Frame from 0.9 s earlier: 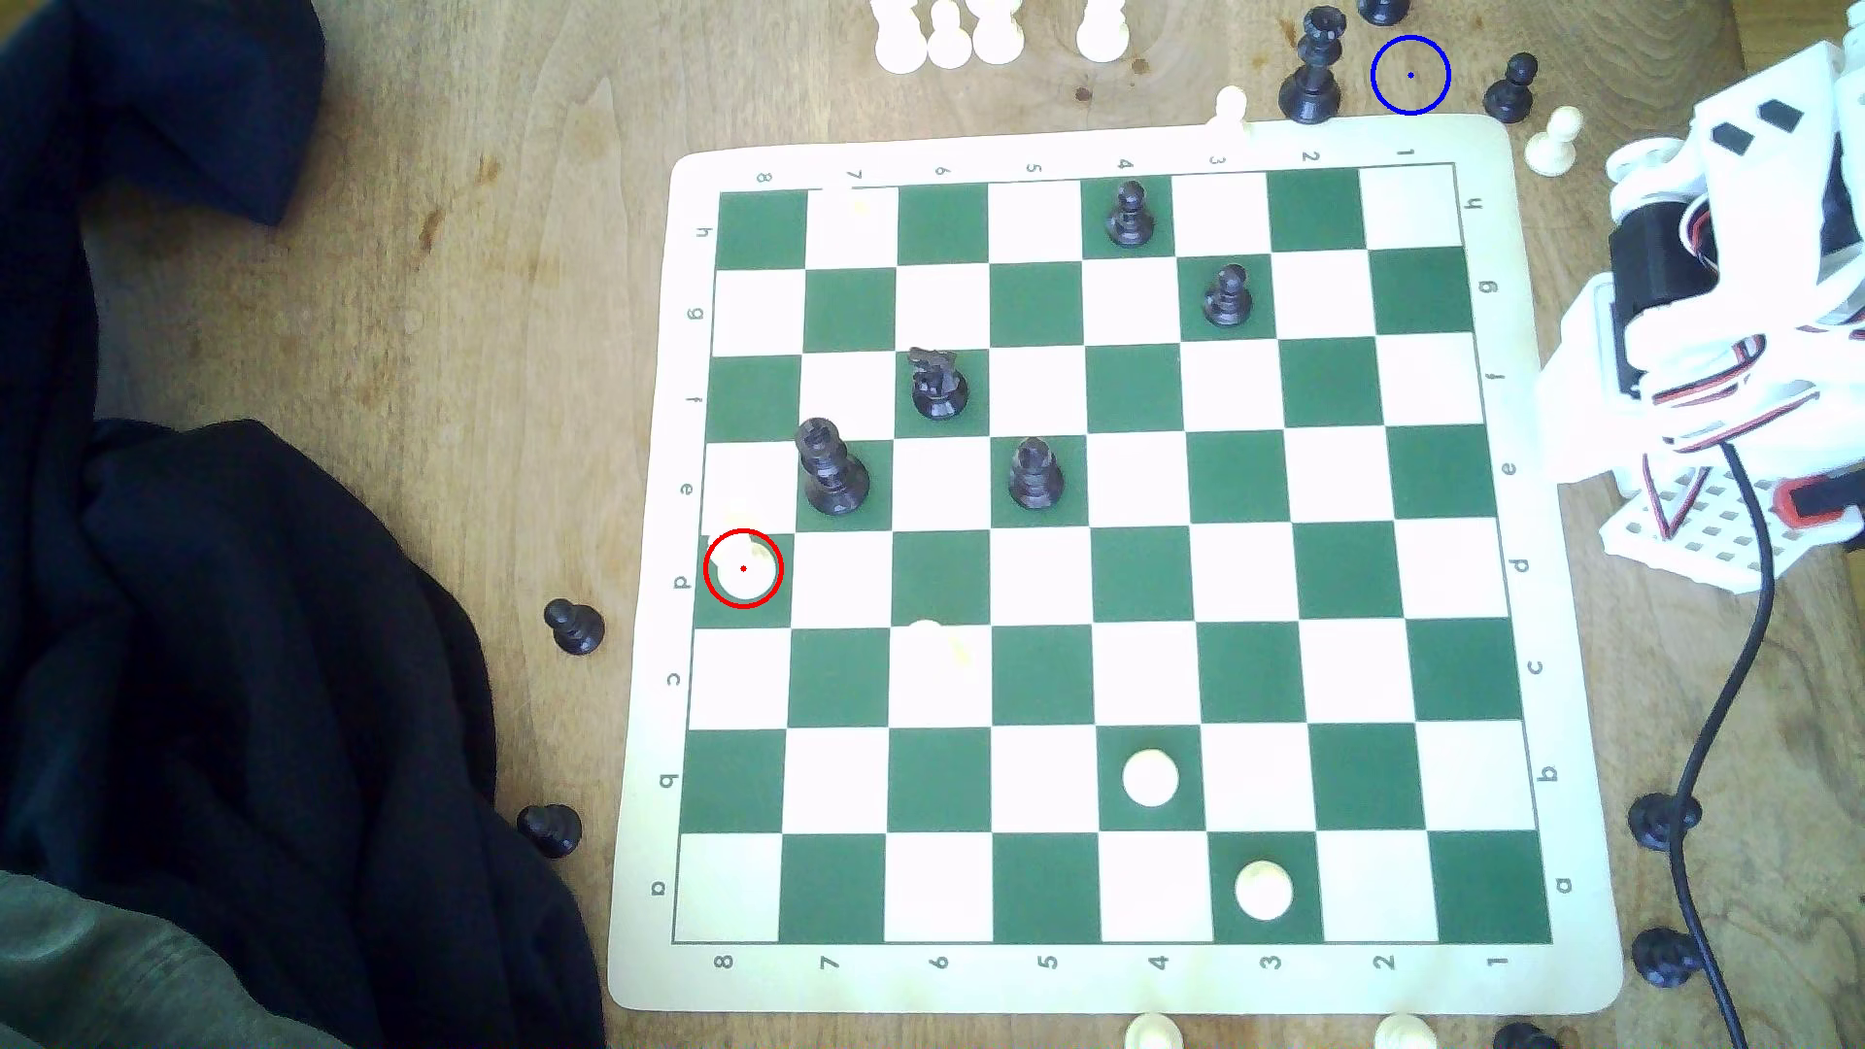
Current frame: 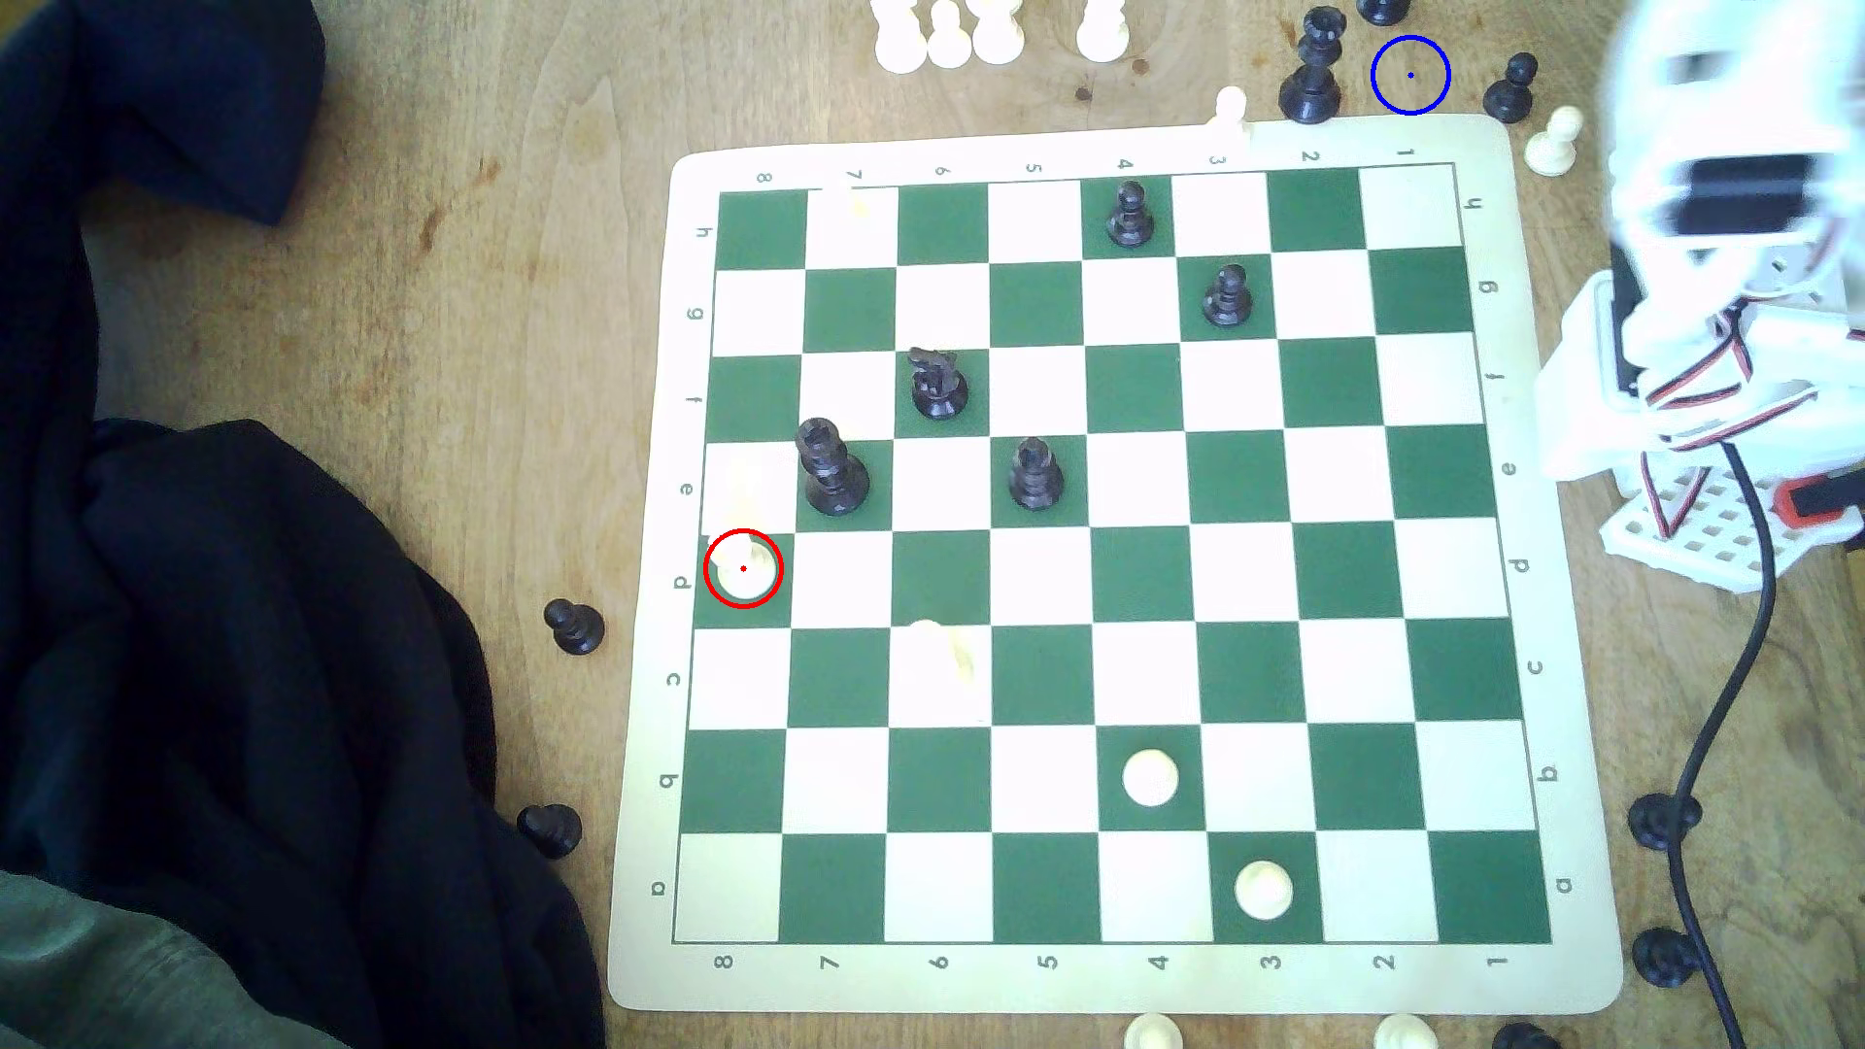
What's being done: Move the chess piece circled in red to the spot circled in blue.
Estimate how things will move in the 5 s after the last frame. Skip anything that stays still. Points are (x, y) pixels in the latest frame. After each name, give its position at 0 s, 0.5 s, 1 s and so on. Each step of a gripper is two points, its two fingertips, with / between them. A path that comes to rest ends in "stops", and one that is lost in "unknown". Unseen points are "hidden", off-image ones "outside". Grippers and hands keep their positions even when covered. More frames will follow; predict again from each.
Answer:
white chess piece: (734, 562) (734, 562) (734, 562) (734, 562) (734, 562) (734, 562) (734, 562) (734, 562) (733, 560) (732, 557) (724, 472)
gripper: outside (1040, 295)/(1040, 296) (819, 442)/(823, 443) (754, 546)/(777, 544) (713, 571)/(771, 565) (706, 560)/(767, 553) (697, 545)/(755, 539) (697, 556)/(755, 549) (692, 543)/(745, 538) (686, 538)/(711, 535) (670, 507)/(695, 506)

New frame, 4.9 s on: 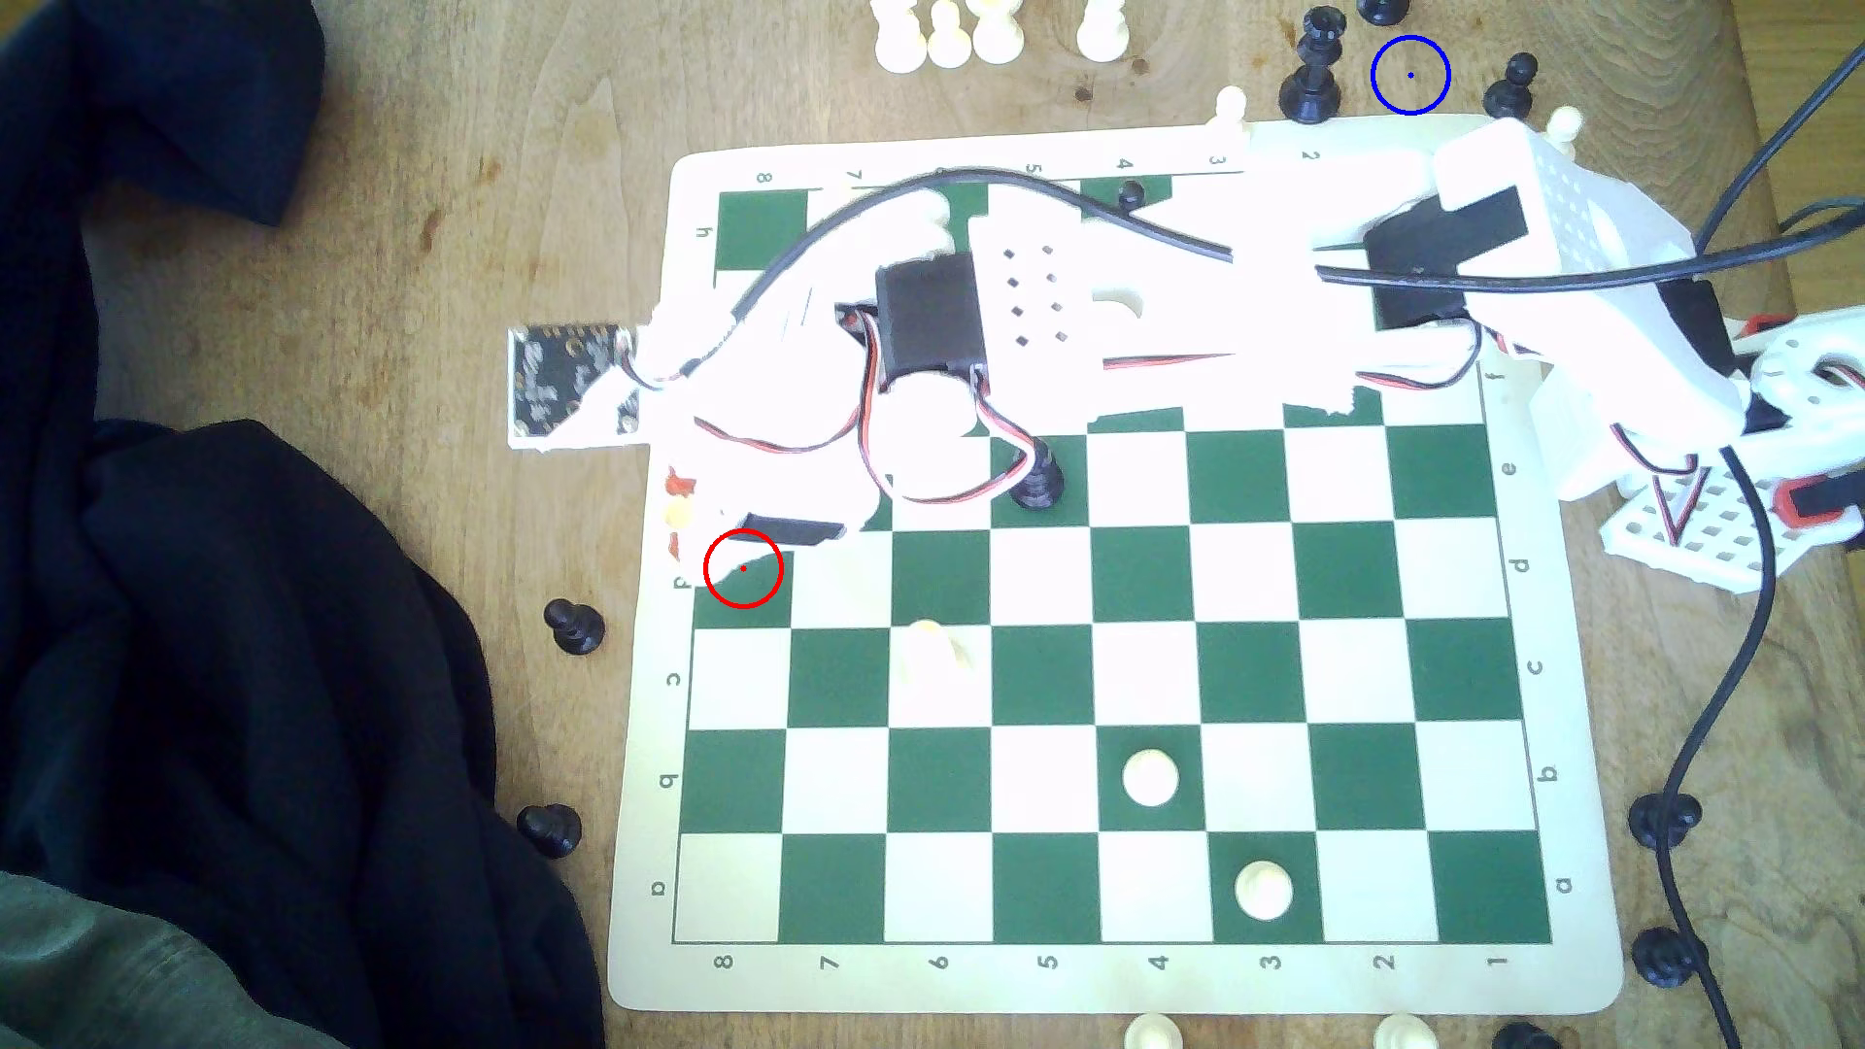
white chess piece: (696, 530) (833, 236) (1131, 41) (1320, 0) (1378, 21) (1423, 43) (1416, 61) (1416, 61) hidden hidden hidden
gripper: (659, 527)/(684, 525) (792, 204)/(817, 212) outside outside outside outside/(1452, 15) outside/(1429, 11) outside/(1418, 11) (1409, 2)/(1454, 62) (1400, 70)/(1451, 119) (1156, 382)/(1156, 382)

